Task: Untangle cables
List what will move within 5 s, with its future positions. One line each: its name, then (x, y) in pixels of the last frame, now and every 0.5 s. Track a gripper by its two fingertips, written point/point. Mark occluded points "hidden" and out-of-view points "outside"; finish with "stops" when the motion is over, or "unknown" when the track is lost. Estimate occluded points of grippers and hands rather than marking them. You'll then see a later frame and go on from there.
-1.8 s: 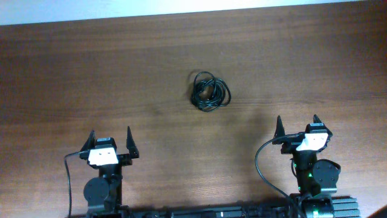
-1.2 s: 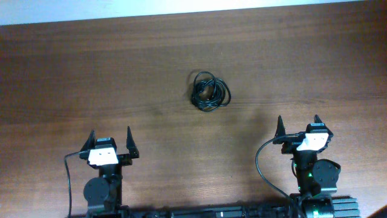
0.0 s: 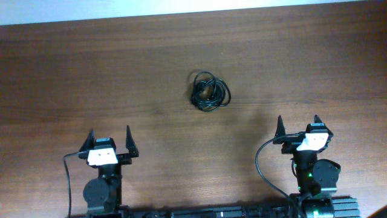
black cable with gold plug: (210, 92) (210, 92) (210, 92) (201, 96) (196, 99) (198, 98) (188, 104) (184, 115) (180, 118) (175, 108) (173, 105)
thin black cable: (210, 91) (210, 91) (210, 91) (199, 95) (193, 99) (196, 98) (185, 104) (181, 115) (178, 118) (172, 109) (170, 105)
thick black cable: (210, 94) (210, 94) (210, 94) (199, 98) (193, 101) (195, 100) (184, 106) (181, 117) (177, 119) (170, 111) (169, 107)
robot's left gripper: (94, 130)/(127, 126) (99, 99)/(135, 103) (174, 68)/(198, 77) (183, 90)/(183, 91) (185, 88)/(185, 89) (174, 87)/(175, 87) (161, 92)/(161, 92) (164, 105)/(165, 105) (173, 109)/(174, 110) (162, 98)/(164, 99) (159, 71)/(160, 71)
robot's right gripper: (280, 117)/(313, 116) (281, 117)/(313, 117) (281, 117)/(313, 117) (281, 117)/(313, 117) (257, 126)/(271, 123) (206, 104)/(216, 102) (227, 93)/(228, 93) (224, 119)/(237, 113) (193, 108)/(201, 103) (212, 98)/(234, 99) (195, 113)/(213, 110)

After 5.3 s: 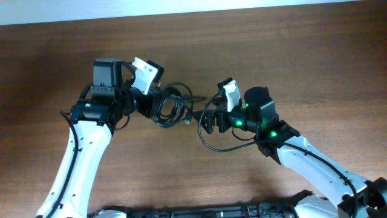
black cable with gold plug: (174, 105) (185, 109) (191, 107) (189, 105) (173, 92) (168, 85) (174, 87) (185, 92) (193, 95) (172, 92) (186, 103)
thin black cable: (172, 105) (183, 108) (189, 105) (186, 104) (172, 89) (169, 79) (174, 83) (185, 90) (190, 94) (167, 88) (184, 96)
thick black cable: (170, 107) (184, 110) (191, 108) (189, 105) (171, 91) (165, 82) (171, 85) (185, 92) (190, 95) (165, 89) (183, 97)
robot's left gripper: (164, 92)/(165, 93) (186, 107)/(189, 113) (159, 95)/(184, 95) (180, 97)/(180, 97) (153, 89)/(153, 89) (156, 94)/(156, 94) (155, 93)/(156, 93) (179, 91)/(179, 91) (197, 100)/(197, 100) (142, 87)/(142, 87) (171, 102)/(171, 102)
robot's right gripper: (193, 114)/(211, 101) (188, 112)/(190, 110) (197, 96)/(198, 96) (195, 96)/(205, 94) (177, 123)/(189, 114) (162, 125)/(172, 115) (172, 108)/(172, 108) (190, 97)/(190, 97) (202, 89)/(202, 89) (187, 97)/(210, 86) (192, 106)/(210, 91)

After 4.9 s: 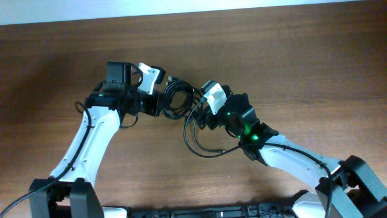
black cable with gold plug: (184, 106) (195, 93) (194, 88) (199, 102) (191, 112) (179, 110) (185, 113) (191, 117) (188, 115) (181, 109) (174, 103)
thin black cable: (181, 99) (195, 83) (196, 76) (186, 94) (178, 104) (175, 102) (182, 103) (189, 107) (185, 104) (175, 98) (165, 91)
thick black cable: (180, 100) (195, 84) (197, 76) (187, 95) (176, 105) (174, 103) (182, 105) (187, 109) (184, 107) (176, 102) (167, 97)
robot's left gripper: (170, 100)/(170, 100) (163, 98)/(173, 104) (169, 85)/(189, 76) (164, 88)/(165, 88) (153, 93)/(154, 93) (172, 93)/(172, 94) (174, 94)/(174, 94) (189, 101)/(189, 102) (188, 101)/(189, 102) (193, 104)/(194, 105) (156, 85)/(156, 85)
robot's right gripper: (189, 107)/(210, 88) (200, 97)/(200, 97) (193, 98)/(193, 98) (202, 100)/(202, 100) (229, 89)/(248, 89) (195, 108)/(210, 94) (195, 91)/(206, 86) (193, 91)/(197, 94) (192, 93)/(196, 96) (191, 95)/(195, 96) (192, 102)/(192, 102)

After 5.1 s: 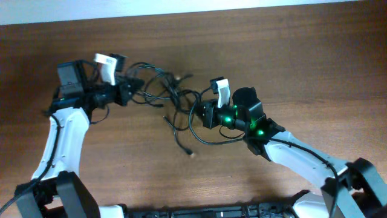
black cable with gold plug: (172, 102) (145, 82) (187, 92) (193, 96) (185, 83) (183, 54) (200, 66) (173, 104) (177, 100) stops
thin black cable: (163, 90) (141, 74) (184, 85) (189, 88) (173, 78) (179, 50) (195, 64) (166, 106) (172, 107) stops
thick black cable: (166, 96) (139, 80) (186, 90) (191, 94) (174, 82) (179, 53) (198, 66) (174, 111) (178, 112) stops
robot's left gripper: (143, 82)/(143, 82) (106, 77)/(106, 77) (177, 82)/(177, 82) (183, 85)/(183, 85) (151, 75)/(151, 75) (180, 47)/(180, 47) (159, 49)/(159, 49) (159, 69)/(179, 67) (147, 76)/(169, 70) (147, 85)/(170, 77) (165, 91)/(189, 87)
robot's right gripper: (191, 105)/(191, 105) (226, 96)/(236, 98) (183, 102)/(194, 100) (198, 89)/(198, 89) (233, 86)/(240, 91) (205, 80)/(225, 75) (257, 68)/(284, 77) (241, 73)/(264, 81) (201, 94)/(224, 86) (198, 84)/(199, 83) (195, 83)/(195, 83)

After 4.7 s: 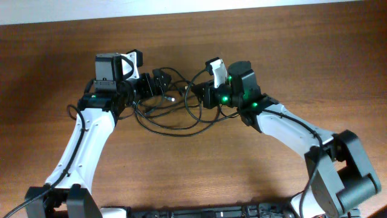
black cable with gold plug: (174, 100) (178, 99) (181, 98) (184, 97) (189, 96) (213, 94) (291, 85) (314, 67) (341, 51) (358, 49) (358, 51)
thin black cable: (169, 107) (171, 107) (172, 107) (174, 107) (170, 102) (168, 97) (164, 90) (152, 89) (149, 91) stops
thick black cable: (177, 112) (178, 112) (179, 112) (180, 112) (180, 112) (176, 113) (170, 114) stops
robot's left gripper: (147, 85)/(170, 77) (174, 94)/(198, 92) (173, 94)/(197, 92) (172, 94)/(196, 91) (186, 100)/(209, 100) (179, 91)/(179, 91) (146, 97)/(146, 97) (141, 99)/(155, 91) (138, 103)/(161, 90) stops
robot's right gripper: (192, 89)/(192, 88) (203, 78)/(207, 78) (215, 88)/(223, 87) (215, 82)/(215, 82) (213, 66)/(213, 66) (245, 82)/(245, 82) (352, 54)/(352, 55) (342, 2)/(342, 2) outside (338, 57)/(366, 65) (322, 30)/(351, 42)

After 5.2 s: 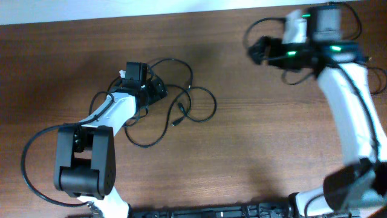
thin black cable: (149, 91) (149, 91) (148, 89) (148, 88) (148, 86) (148, 83) (232, 31) (269, 42) (277, 44) stops
robot's left gripper: (138, 103)/(161, 90) (137, 101)/(160, 88) (85, 65)/(117, 53) (74, 96)/(102, 77) (72, 101)/(95, 78) (75, 107)/(98, 85) (81, 112)/(103, 90) (85, 111)/(106, 89) (85, 110)/(106, 87) (87, 111)/(107, 89) (87, 113)/(108, 90)
robot's right gripper: (244, 55)/(269, 60) (192, 90)/(216, 89) (149, 92)/(172, 86) (155, 107)/(155, 107) (150, 90)/(164, 83) (136, 102)/(137, 102) (257, 6)/(257, 6) (274, 45)/(280, 44) (256, 51)/(280, 61) (163, 113)/(189, 109) (181, 113)/(181, 113)

